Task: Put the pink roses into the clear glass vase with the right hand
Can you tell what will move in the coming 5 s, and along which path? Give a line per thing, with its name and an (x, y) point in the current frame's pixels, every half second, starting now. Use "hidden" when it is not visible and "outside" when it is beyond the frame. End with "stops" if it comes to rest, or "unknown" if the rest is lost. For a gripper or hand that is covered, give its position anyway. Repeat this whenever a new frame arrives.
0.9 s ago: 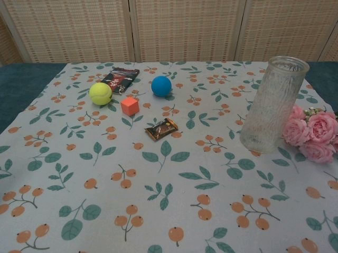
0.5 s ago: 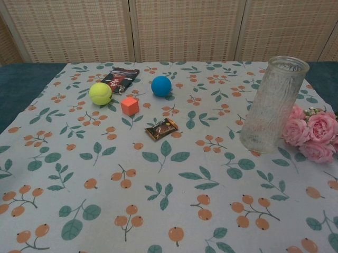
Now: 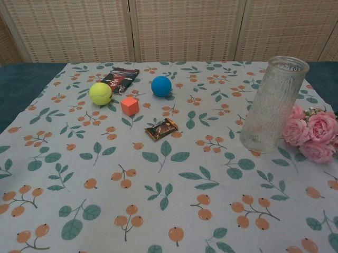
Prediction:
bouquet of pink roses: (313, 134) (313, 134) (316, 140) (320, 124) (331, 102) hidden hidden (311, 17) (311, 27) (297, 33) (292, 32)

